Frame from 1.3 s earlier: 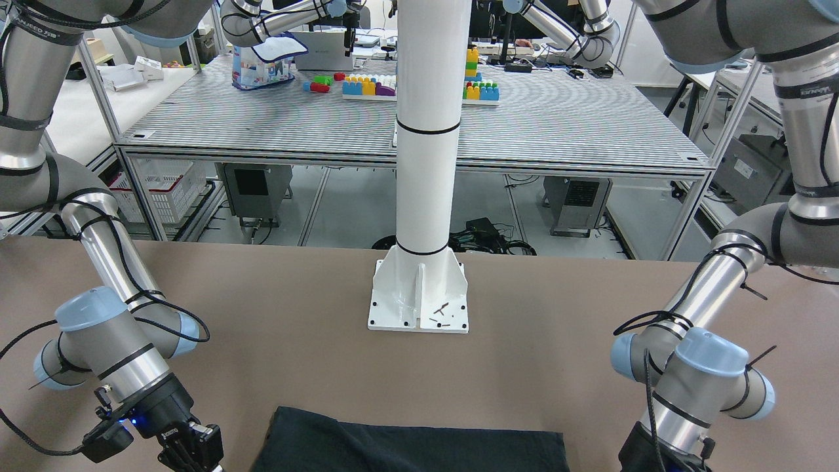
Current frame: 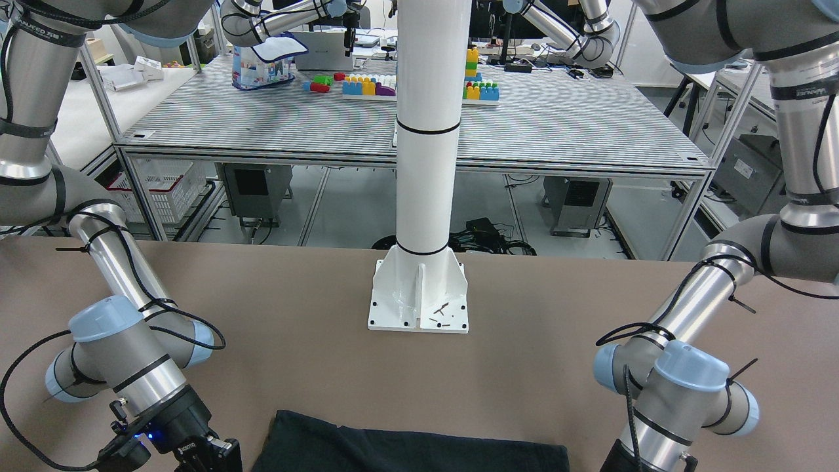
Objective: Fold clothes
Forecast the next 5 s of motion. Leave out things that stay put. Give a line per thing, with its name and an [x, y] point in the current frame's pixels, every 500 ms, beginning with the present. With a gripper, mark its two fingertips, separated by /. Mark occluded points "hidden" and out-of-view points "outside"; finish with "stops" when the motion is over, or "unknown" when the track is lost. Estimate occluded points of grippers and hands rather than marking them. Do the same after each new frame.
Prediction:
left gripper: outside outside outside outside outside outside outside outside [262, 447]/[231, 452] [271, 438]/[250, 442] [280, 429]/[269, 432]

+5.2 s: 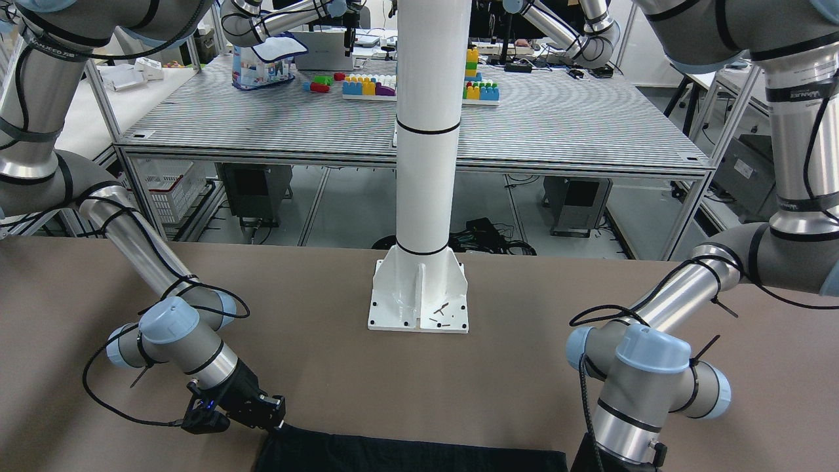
black garment: [397, 456] [390, 438] [384, 421] [391, 413] stops
left gripper: [285, 425]/[278, 427] [322, 377]/[317, 379] [358, 331]/[353, 333] [370, 314]/[363, 319] [358, 348]/[334, 355] [347, 375]/[310, 385] [340, 385]/[304, 395] [334, 395]/[297, 404] stops
right gripper: outside outside outside outside outside outside outside [562, 464]/[599, 465] [554, 463]/[588, 465] [545, 461]/[574, 465] [540, 460]/[568, 465]

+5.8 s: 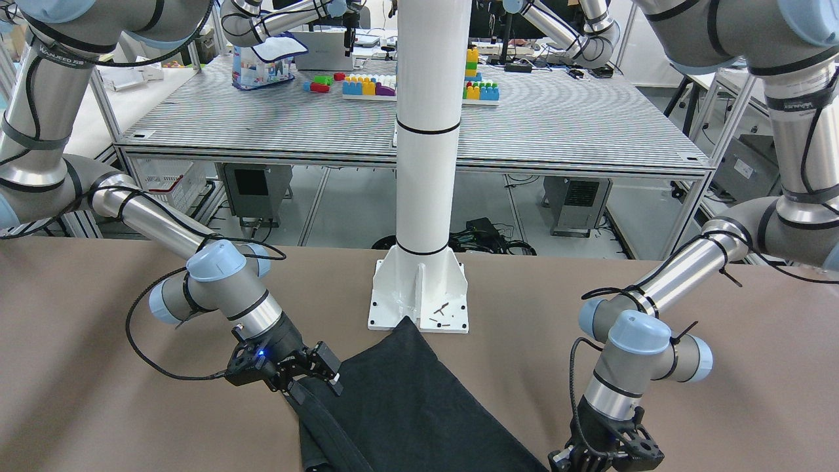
black garment: [406, 413] [408, 420] [413, 423] stops
left gripper: [340, 392]/[303, 401] [341, 392]/[303, 402] [343, 391]/[305, 402] [346, 392]/[308, 402] [354, 398]/[313, 409] [361, 401]/[318, 413] [367, 402]/[322, 413] [373, 402]/[326, 413] [366, 406]/[332, 414] [357, 411]/[339, 416] [346, 415]/[339, 417]

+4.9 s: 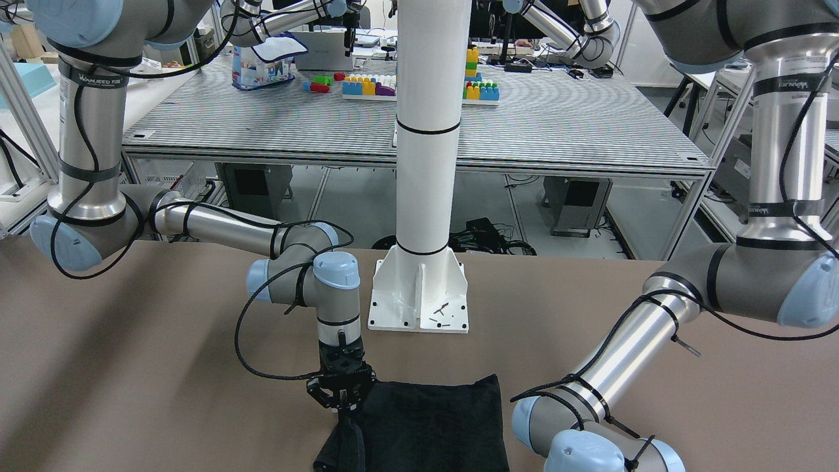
left gripper: [350, 414]/[343, 417] [335, 416]/[326, 418] [324, 416]/[310, 418] [349, 399]/[320, 404] outside outside outside outside outside outside outside

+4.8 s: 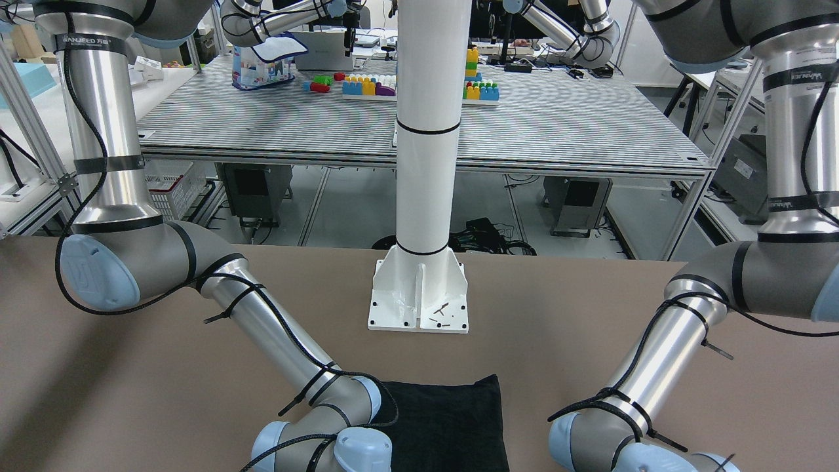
black garment: [413, 427] [411, 429] [409, 430] [407, 431] [406, 431] [406, 431] [406, 431] [405, 432] [401, 433] stops

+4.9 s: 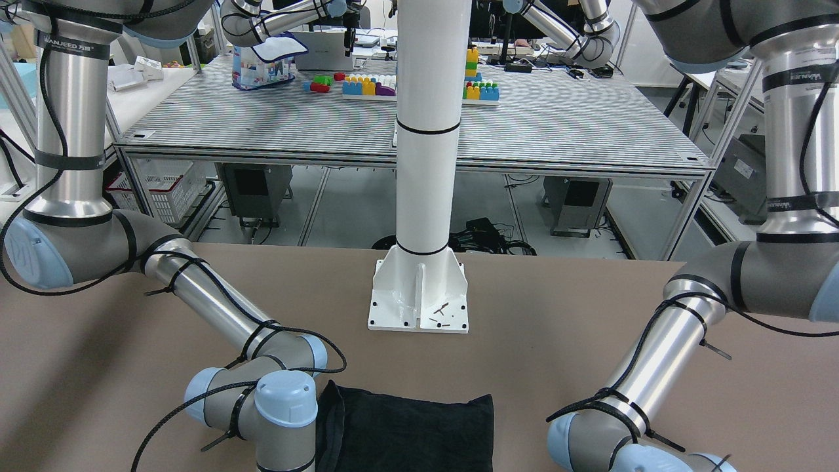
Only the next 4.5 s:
left gripper: outside outside outside outside outside outside [328, 466]/[276, 471] [334, 455]/[285, 463] [339, 445]/[295, 454] [345, 434]/[304, 446]

